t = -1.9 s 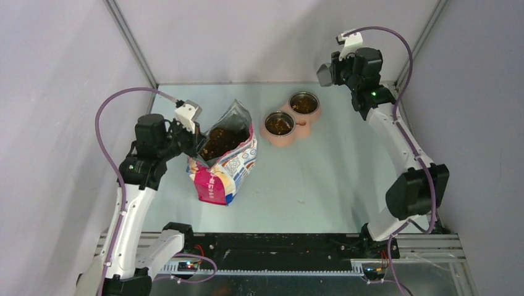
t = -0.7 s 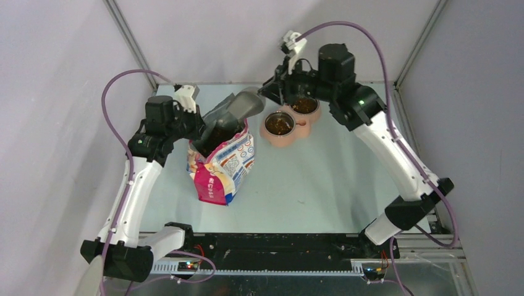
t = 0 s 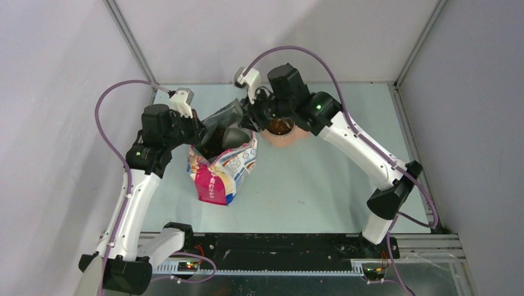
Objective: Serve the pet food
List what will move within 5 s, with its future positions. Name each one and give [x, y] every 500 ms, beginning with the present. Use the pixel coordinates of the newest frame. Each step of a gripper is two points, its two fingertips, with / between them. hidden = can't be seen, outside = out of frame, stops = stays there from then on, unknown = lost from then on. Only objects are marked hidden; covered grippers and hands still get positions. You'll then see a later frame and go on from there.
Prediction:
metal scoop: [238, 135] [238, 136] [232, 133] [229, 132] [224, 139] [221, 139] [222, 138] [223, 137] [226, 137] stops
robot's right gripper: [239, 125]/[241, 120] [239, 129]/[242, 125] [236, 120]/[240, 116] [231, 121]/[235, 117] [231, 139]/[235, 135] [225, 149]/[229, 146] [225, 147]/[229, 145] [227, 141]/[230, 141] [228, 137]/[232, 138] [230, 133]/[234, 134] [231, 132]/[235, 133]

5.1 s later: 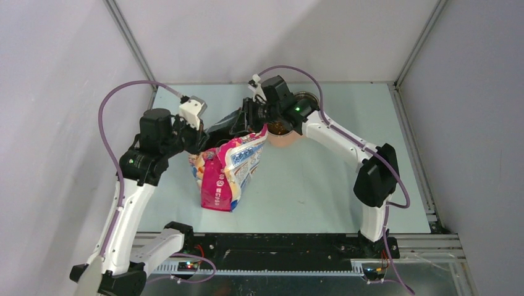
metal scoop: [228, 137] [227, 133] [235, 130] [241, 123] [249, 116] [276, 100] [294, 102] [300, 107] [300, 110] [298, 108] [296, 104]
robot's left gripper: [208, 135]/[208, 135] [209, 135]/[209, 135] [207, 135]/[207, 135] [204, 134]/[204, 134] [205, 133]/[205, 133] [201, 133]/[201, 133] [199, 135]/[199, 135] [197, 137]/[197, 137] [198, 138]/[198, 138] [199, 141]/[199, 141] [199, 142]/[199, 142]
robot's right gripper: [232, 132]/[235, 132] [231, 117]/[236, 117] [243, 117]/[247, 119] [259, 106]/[261, 110] [273, 97]/[274, 101] [297, 87]/[298, 92] [318, 93]/[319, 97] [319, 95]/[320, 99] [320, 97]/[322, 101] [309, 93]/[312, 95] [303, 91]/[308, 92]

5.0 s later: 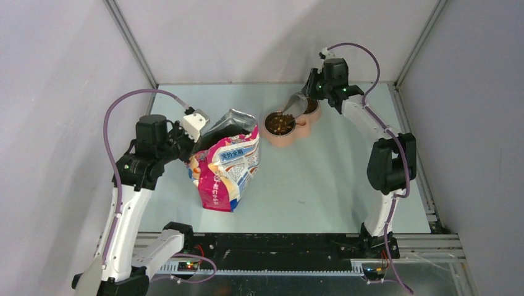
metal scoop: [296, 104] [295, 106] [294, 102] [288, 109] [284, 114] [289, 111] [303, 128] [306, 176] [312, 177] [317, 179] [317, 179]
robot's left gripper: [199, 142]/[199, 142] [199, 144]/[199, 144] [199, 145]/[199, 145] [197, 147]/[197, 147] [198, 147]/[198, 147] [198, 147]/[198, 147] [199, 147]/[199, 147] [202, 147]/[202, 147] [203, 146]/[203, 146] [204, 148]/[204, 148] [196, 133]/[211, 142]
robot's right gripper: [303, 91]/[308, 92] [298, 92]/[302, 91] [296, 89]/[301, 87] [286, 94]/[291, 92] [284, 100]/[288, 98] [288, 97]/[293, 95] [304, 110]/[307, 108] [316, 161]/[318, 163] [322, 161]/[327, 163] [341, 147]/[356, 156] [345, 118]/[364, 117]

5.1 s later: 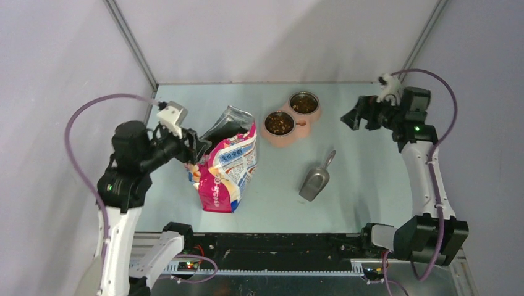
pink and white pet food bag: [224, 159] [224, 158] [224, 158] [224, 158] [233, 155] [242, 155] [243, 155] [243, 155] [244, 158] [250, 168] [252, 166]
robot's left gripper: [194, 133]/[210, 142] [188, 168]/[205, 181] [198, 165]/[215, 175] [198, 151]/[212, 157] [206, 151]/[206, 151] [195, 136]/[195, 136] [202, 147]/[213, 164] [212, 143]/[220, 156] [212, 154]/[212, 154] [203, 154]/[203, 154] [204, 156]/[211, 168]
robot's right gripper: [342, 118]/[361, 115] [288, 112]/[302, 94] [238, 109]/[250, 94] [225, 110]/[229, 106] [260, 115]/[260, 115] [278, 129]/[286, 126] [296, 121]/[297, 103] [274, 138]/[270, 120] [276, 127]/[276, 127] [293, 142]/[293, 142] [293, 143]/[293, 142]

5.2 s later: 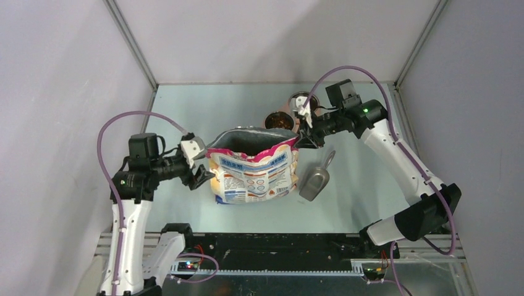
robot's left gripper: [206, 156]/[215, 173] [205, 142]/[216, 160] [213, 143]/[220, 158] [211, 154]/[211, 154] [210, 155]/[210, 155] [211, 156]/[211, 156] [211, 156]/[211, 156] [210, 151]/[212, 156] [226, 139]/[231, 154] [230, 149]/[230, 149] [230, 150]/[230, 150]
robot's right gripper: [292, 147]/[292, 143] [286, 152]/[284, 137] [284, 157]/[281, 143] [290, 139]/[290, 139] [289, 137]/[289, 137] [285, 146]/[285, 136] [264, 151]/[262, 139] [262, 144]/[262, 144] [262, 144]/[262, 144] [263, 144]/[263, 142] [248, 150]/[247, 141]

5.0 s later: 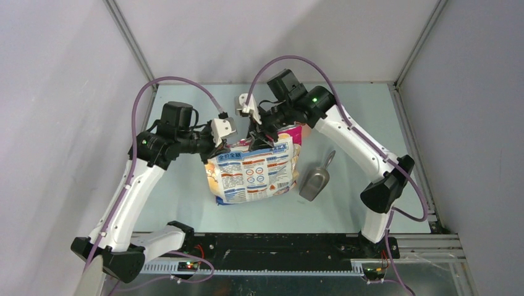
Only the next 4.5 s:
robot's left gripper: [230, 150]/[230, 150] [231, 150]/[231, 150] [231, 149]/[231, 149] [229, 149]/[229, 149] [229, 149]/[229, 149] [250, 125]/[255, 144] [266, 141]/[266, 141] [247, 146]/[248, 147] [224, 150]/[224, 150] [212, 154]/[212, 154]
robot's right gripper: [249, 150]/[248, 139] [247, 147]/[247, 144] [260, 143]/[260, 142] [277, 138]/[277, 135] [290, 133]/[290, 133] [291, 133]/[291, 133] stops

